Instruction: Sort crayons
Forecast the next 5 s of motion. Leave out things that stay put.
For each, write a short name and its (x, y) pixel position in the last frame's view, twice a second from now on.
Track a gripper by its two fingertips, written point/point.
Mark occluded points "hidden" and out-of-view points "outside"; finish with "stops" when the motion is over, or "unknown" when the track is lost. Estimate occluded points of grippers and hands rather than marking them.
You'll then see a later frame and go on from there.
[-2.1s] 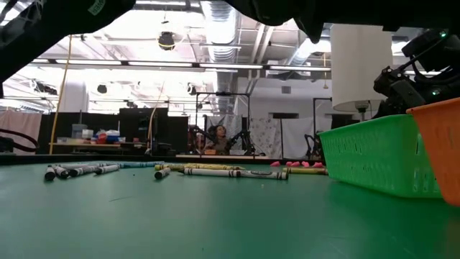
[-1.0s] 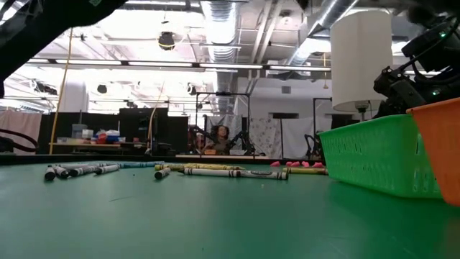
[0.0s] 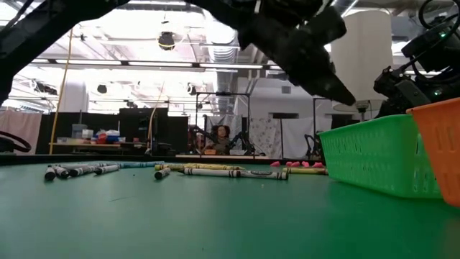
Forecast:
robot's left gripper: (356, 102)/(356, 100) (351, 136)/(349, 138) (353, 148)/(349, 153) (345, 170)/(343, 177) (327, 183)/(327, 185) (322, 174)/(322, 174) (325, 128)/(325, 128) (334, 78)/(334, 78) (382, 18)/(382, 17) (346, 78)/(346, 78) (331, 109)/(331, 109)

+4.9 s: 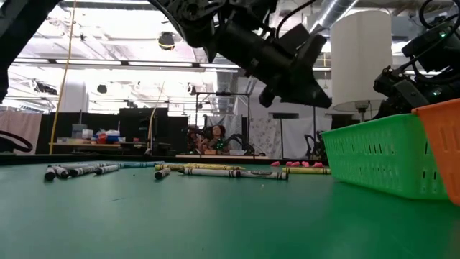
brown crayon: hidden hidden hidden hidden hidden hidden hidden (301, 173) (277, 174) stops
robot's left gripper: (331, 106)/(331, 106) (339, 103)/(344, 99) (331, 51)/(333, 45) (282, 10)/(282, 10) outside (252, 1)/(252, 1) (253, 0)/(253, 0) (249, 6)/(249, 6) (256, 40)/(256, 40) (279, 89)/(280, 89) (301, 132)/(291, 138)
robot's right gripper: (352, 135)/(353, 137) (352, 135)/(353, 136) (359, 130)/(358, 132) (354, 112)/(354, 112) (350, 136)/(350, 136) (370, 162)/(370, 162) (339, 162)/(339, 162) (303, 138)/(303, 138) (305, 118)/(305, 118) (333, 64)/(333, 64) (349, 65)/(349, 65)

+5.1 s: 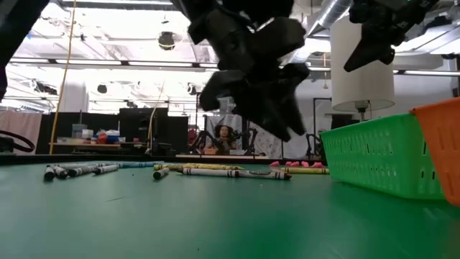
brown crayon: (276, 174) (276, 174) (287, 174) (308, 173) (321, 173) (323, 173) (314, 174) (296, 174) (287, 175) (277, 175) (277, 175)
robot's left gripper: (302, 135)/(290, 141) (293, 136)/(279, 143) (294, 169)/(279, 176) (291, 175)/(276, 182) (282, 92)/(278, 92) (249, 29)/(245, 25) (240, 17)/(235, 12) (242, 20)/(236, 16) (267, 78)/(261, 79) (281, 129)/(271, 134) (282, 144)/(269, 149)
robot's right gripper: (349, 65)/(349, 65) (350, 66)/(350, 66) (351, 67)/(351, 67) (350, 67)/(350, 67) (347, 102)/(347, 102) (335, 146)/(335, 146) (317, 163)/(317, 163) (288, 103)/(288, 103) (327, 21)/(327, 21) (341, 3)/(341, 3) (342, 4)/(342, 4)

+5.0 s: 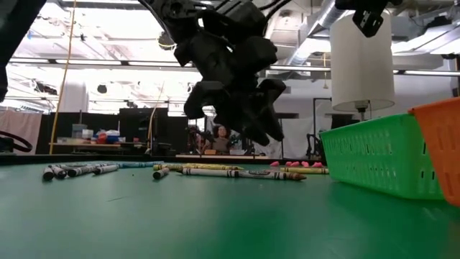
brown crayon: (277, 175) (277, 175) (280, 175) (285, 163) (286, 122) (316, 53) hidden hidden hidden hidden hidden
robot's left gripper: (281, 142)/(269, 146) (286, 173)/(273, 179) (271, 183)/(269, 184) (286, 159)/(285, 159) (274, 127)/(274, 127) (347, 29)/(347, 29) outside outside outside outside outside
robot's right gripper: (342, 4)/(342, 4) (342, 6)/(342, 6) (342, 6)/(342, 6) (339, 9)/(339, 9) (351, 57)/(351, 57) (370, 81)/(370, 81) (371, 88)/(371, 88) (377, 88)/(377, 88) stops

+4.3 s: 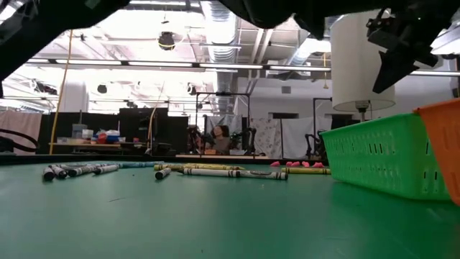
yellow crayon: (181, 168) (181, 168) (181, 168) (181, 168) (181, 168) (181, 168) (181, 168) (181, 168) (176, 168) (167, 169) (165, 169)
yellow crayon: (218, 168) (218, 168) (218, 168) (218, 168) (218, 168) (218, 168) (218, 168) (218, 168) (213, 168) (203, 168) (205, 168)
yellow crayon: (206, 166) (206, 166) (206, 166) (206, 166) (206, 166) (206, 166) (206, 166) (206, 166) (208, 166) (213, 165) (221, 164)
robot's left gripper: outside outside outside outside outside (231, 32)/(231, 32) (216, 127)/(216, 127) (212, 158)/(212, 158) (211, 159)/(211, 159) (209, 170)/(209, 170) (239, 140)/(239, 140)

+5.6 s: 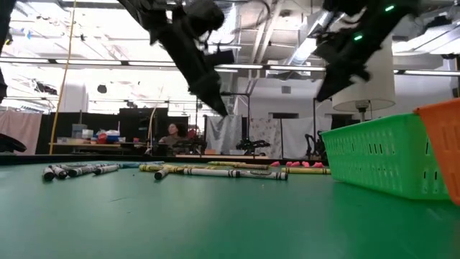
robot's left gripper: (227, 113)/(227, 113) (219, 50)/(219, 50) (206, 52)/(206, 52) (204, 50)/(204, 50) (204, 50)/(204, 50) (204, 49)/(204, 49) (204, 74)/(204, 74) (217, 119)/(217, 119) (230, 134)/(230, 134) (228, 147)/(228, 147) (225, 161)/(225, 161)
robot's right gripper: (323, 95)/(323, 95) (261, 115)/(261, 115) (237, 134)/(237, 134) (241, 143)/(241, 143) (245, 146)/(245, 146) (246, 149)/(246, 149) (254, 94)/(254, 94) outside outside outside outside

